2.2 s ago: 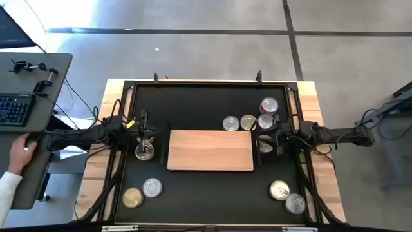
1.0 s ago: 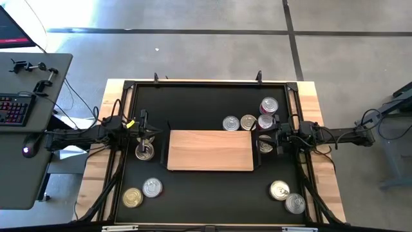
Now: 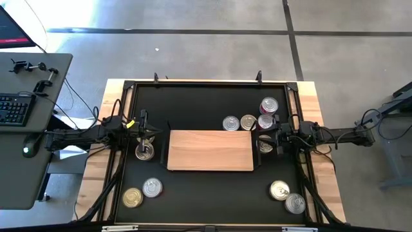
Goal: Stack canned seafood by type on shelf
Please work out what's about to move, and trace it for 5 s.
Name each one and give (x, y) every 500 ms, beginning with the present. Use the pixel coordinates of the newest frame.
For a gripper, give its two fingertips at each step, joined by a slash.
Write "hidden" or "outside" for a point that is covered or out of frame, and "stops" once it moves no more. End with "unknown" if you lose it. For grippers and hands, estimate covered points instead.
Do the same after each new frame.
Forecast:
wooden shelf with black legs: (210, 150) (210, 150) (221, 150) (215, 146) (215, 146) (215, 146) (215, 146) (213, 138) (216, 129) (216, 120) (212, 115)
right gripper: (257, 131)/(257, 139) (257, 131)/(257, 139) (267, 131)/(267, 137) (270, 140)/(270, 143) (269, 119)/(270, 122) (257, 131)/(259, 135) (259, 136)/(262, 140) (257, 125)/(260, 130) (259, 112)/(262, 117) (252, 98)/(255, 103) (248, 94)/(250, 99)

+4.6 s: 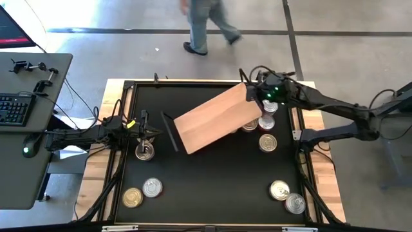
wooden shelf with black legs: (216, 119) (211, 114) (206, 109) (208, 105) (209, 106) (209, 106) (208, 101) stops
left gripper: (162, 131)/(162, 132) (163, 131)/(163, 132) (163, 131)/(163, 133) (164, 130)/(164, 131) (162, 126)/(162, 127) (174, 131)/(174, 133) (169, 115)/(172, 121) (165, 102)/(171, 112) (165, 104)/(169, 112) (166, 110)/(175, 119) (166, 110)/(175, 121)
right gripper: (250, 95)/(253, 100) (247, 94)/(250, 98) (244, 92)/(247, 97) (245, 92)/(247, 96) (243, 92)/(252, 96) (244, 103)/(252, 112) (241, 124)/(243, 133) (238, 140)/(236, 150) (240, 140)/(237, 149) (243, 128)/(242, 140) (244, 118)/(244, 127)

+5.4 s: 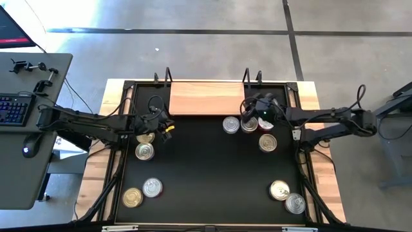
silver-lidded can: (231, 124) (229, 125) (227, 126) (225, 126) (225, 126) (225, 126) (225, 126) (225, 126) (225, 126) (224, 127) (222, 130)
left gripper: (167, 111)/(175, 122) (171, 119)/(177, 127) (175, 127)/(179, 131) (180, 135)/(180, 136) (181, 133)/(181, 135) (174, 125)/(175, 127) (171, 121)/(171, 123) (185, 136)/(185, 138) (194, 142)/(195, 144) (199, 143)/(200, 145) (203, 143)/(204, 147)
right gripper: (244, 111)/(245, 115) (243, 110)/(244, 114) (242, 110)/(244, 114) (241, 109)/(243, 113) (241, 110)/(242, 113) (242, 112)/(243, 116) (240, 118)/(240, 123) (232, 130)/(231, 137) (229, 131)/(225, 140) (230, 125)/(220, 136) (229, 124)/(217, 137)

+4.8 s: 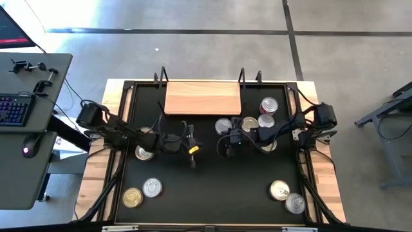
silver-lidded can: (223, 127) (220, 135) (216, 144) (213, 140) (214, 137) (210, 136) (209, 128) hidden hidden hidden hidden
left gripper: (202, 143)/(203, 146) (205, 143)/(205, 149) (209, 144)/(206, 153) (212, 138)/(208, 148) (212, 136)/(212, 146) (209, 131)/(215, 144) (196, 110)/(208, 121) (176, 86)/(190, 94) stops
right gripper: (231, 121)/(218, 133) (227, 129)/(215, 141) (222, 137)/(212, 150) (220, 135)/(210, 144) (222, 133)/(211, 142) (224, 137)/(215, 146) (230, 140)/(224, 149) stops

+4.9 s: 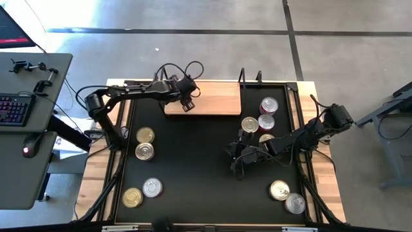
gold-lidded can with pink label: (250, 126) (250, 126) (250, 126) (250, 126) (250, 126) (249, 126) (245, 132) (236, 139) (228, 142) (228, 142) (226, 145)
left gripper: (174, 86)/(192, 95) (177, 88)/(195, 98) (179, 90)/(197, 100) (192, 106)/(209, 119) (202, 128)/(210, 134) (209, 140)/(210, 142) stops
right gripper: (230, 143)/(225, 150) (233, 142)/(228, 148) (235, 140)/(231, 147) (244, 146)/(239, 150) (253, 130)/(241, 138) (258, 121)/(242, 131) (253, 126)/(238, 137) (244, 132)/(230, 145) (238, 135)/(227, 150) (232, 134)/(227, 150) (227, 138)/(226, 153)

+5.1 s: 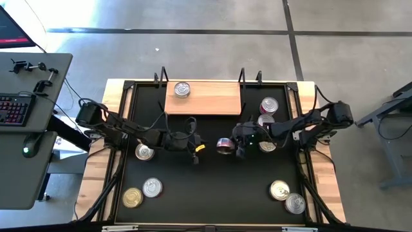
gold-lidded can with pink label: (225, 146) (206, 131) (195, 107) (196, 102) (198, 100) (198, 98) (198, 98) (198, 98) (199, 98) (198, 99) (196, 101)
left gripper: (207, 140)/(208, 144) (192, 136)/(192, 138) (184, 144)/(185, 146) stops
right gripper: (226, 139)/(226, 153) (207, 124)/(209, 139) (194, 100)/(201, 112) (193, 95)/(201, 106) (195, 94)/(203, 104) stops

